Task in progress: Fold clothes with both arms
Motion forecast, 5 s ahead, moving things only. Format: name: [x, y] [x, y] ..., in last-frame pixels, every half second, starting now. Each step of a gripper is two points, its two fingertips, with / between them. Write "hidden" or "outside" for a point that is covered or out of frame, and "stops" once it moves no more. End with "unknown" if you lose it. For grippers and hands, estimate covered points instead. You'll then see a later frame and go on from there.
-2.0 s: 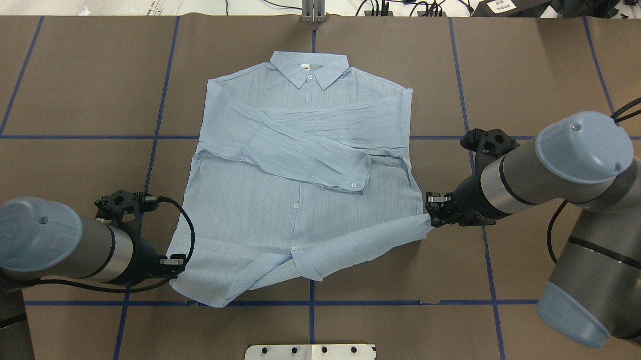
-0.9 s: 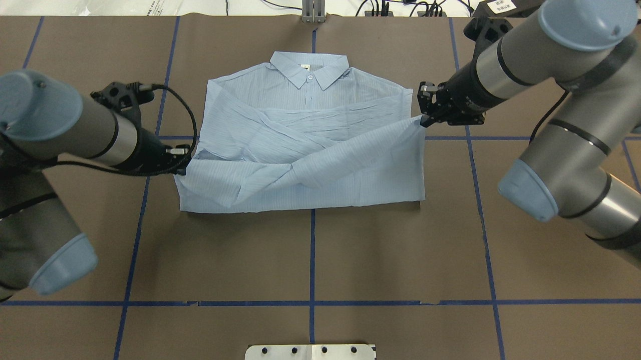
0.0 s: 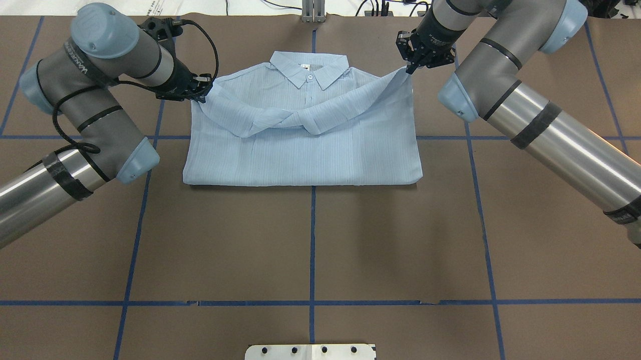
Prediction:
light blue shirt: [303, 127] [303, 126] [303, 127] [303, 127] [303, 127] [303, 127] [303, 127] [303, 127] [318, 135] [342, 155] [370, 201]
robot's left gripper: [203, 100]/[203, 100] [199, 97]/[199, 97] [186, 88]/[201, 85] [169, 83]/[203, 74] [171, 80]/[206, 71] [173, 78]/[208, 68] [172, 78]/[208, 68] [173, 78]/[208, 67] [174, 76]/[210, 64] [175, 76]/[211, 63] [183, 88]/[219, 74]
robot's right gripper: [409, 71]/[409, 71] [403, 68]/[403, 68] [397, 64]/[412, 68] [401, 87]/[435, 93] [405, 148]/[439, 153] [402, 169]/[432, 172] [407, 169]/[425, 171] [416, 171]/[416, 171] [424, 175]/[424, 176] [465, 220]/[465, 220] [459, 310]/[459, 310]

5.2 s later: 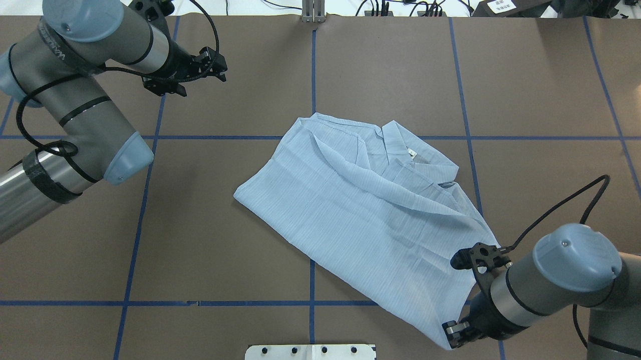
light blue shirt: [375, 216] [375, 220] [375, 220] [375, 220] [375, 220] [375, 219] [367, 210] [343, 189] [333, 174] stops
robot's left gripper: [187, 92]/[223, 79] [204, 136]/[239, 123] [230, 194]/[264, 181] [233, 201]/[262, 189] [235, 200]/[258, 191] [249, 196]/[250, 195] [246, 157]/[247, 157] [249, 94]/[249, 94] [265, 71]/[265, 71] [267, 67]/[274, 63] [239, 70]/[270, 59]
robot's right gripper: [453, 337]/[454, 337] [420, 318]/[451, 312] [404, 251]/[442, 249] [400, 238]/[439, 236] [402, 234]/[440, 233] [403, 231]/[442, 230] [405, 226]/[444, 226] [408, 217]/[446, 218] [405, 209]/[443, 210] [404, 203]/[442, 204] [391, 191]/[428, 188]

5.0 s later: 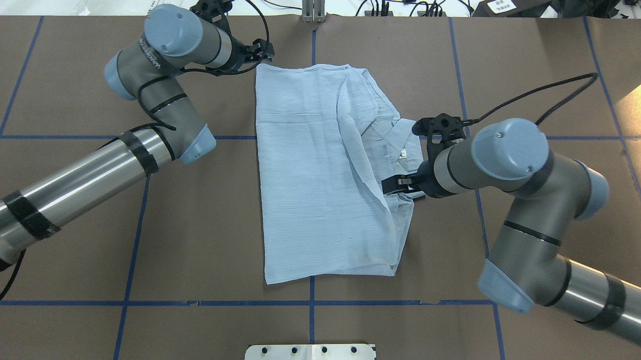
robot's left gripper: [238, 70]/[269, 60] [221, 78]/[254, 67] [219, 79]/[251, 68] [220, 80]/[252, 69] [222, 79]/[254, 69] [226, 107]/[259, 95] [248, 200]/[283, 183] [260, 273]/[295, 257] [260, 281]/[290, 266] [264, 282]/[288, 269] [267, 281]/[287, 271]
robot's right gripper: [390, 191]/[427, 188] [372, 188]/[406, 179] [362, 192]/[395, 180] [373, 182]/[405, 168] [410, 160]/[441, 145] [412, 151]/[444, 137] [416, 157]/[451, 151] [413, 165]/[449, 163] stops

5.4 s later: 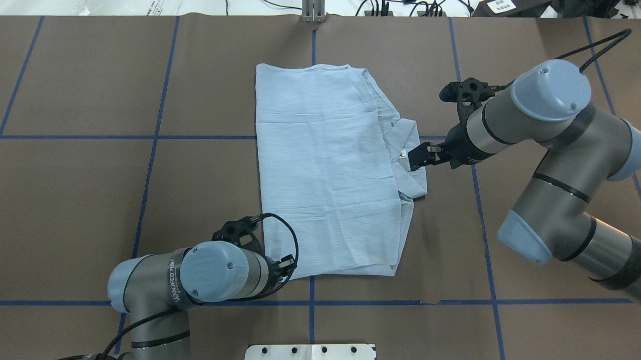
light blue shirt: [333, 172] [333, 172] [333, 172] [333, 172] [333, 172] [333, 172] [333, 173] [334, 173] [334, 175] [337, 206] [339, 231]
robot's left gripper: [275, 278]/[282, 275] [280, 273]/[280, 272] [280, 268]/[281, 268] [282, 267]/[282, 266] [282, 266]/[283, 266] [282, 266]/[283, 266] [282, 266]/[283, 266] [282, 266]/[283, 266] [282, 271]/[283, 270] [284, 299]/[284, 299] [277, 341]/[277, 341]
robot's right gripper: [413, 167]/[449, 164] [406, 175]/[443, 177] [378, 213]/[416, 223] [372, 245]/[409, 258] [372, 259]/[409, 271] [370, 259]/[405, 271] [378, 260]/[392, 265] [380, 255]/[381, 255] [380, 256]/[381, 256] [382, 288]/[383, 288] [381, 319]/[382, 319]

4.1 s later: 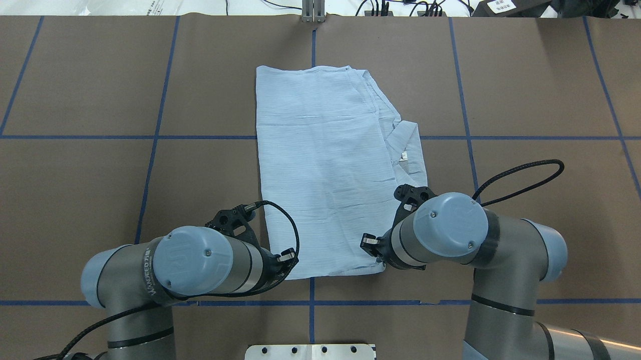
light blue shirt: [334, 175] [337, 210] [339, 230] [339, 214] [339, 193] [342, 185] [342, 182] [341, 180] stops
robot's left gripper: [282, 273]/[282, 272] [284, 305]/[284, 305] [276, 342]/[277, 342] [269, 265]/[269, 265] [273, 180]/[274, 180] [276, 141]/[277, 141] [283, 128]/[284, 128] [285, 120]/[286, 119] [256, 105]/[279, 88] [222, 116]/[254, 96] [142, 107]/[181, 100]
robot's right gripper: [380, 257]/[381, 257] [382, 295]/[383, 296] [381, 315]/[382, 315] [381, 238]/[382, 239] [375, 175]/[376, 175] [369, 140]/[370, 140] [369, 128]/[370, 128] [364, 124]/[365, 125] [356, 108]/[381, 116] [341, 116]/[378, 124] [391, 115]/[427, 112]

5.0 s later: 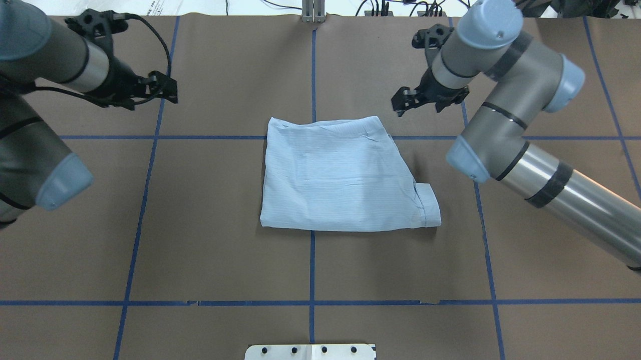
robot's left gripper: [138, 106]/[177, 99] [10, 66]/[55, 73] outside outside outside outside outside outside outside stops
robot's right gripper: [395, 114]/[430, 111] [503, 85]/[539, 74] [622, 97]/outside outside outside outside outside outside outside outside outside

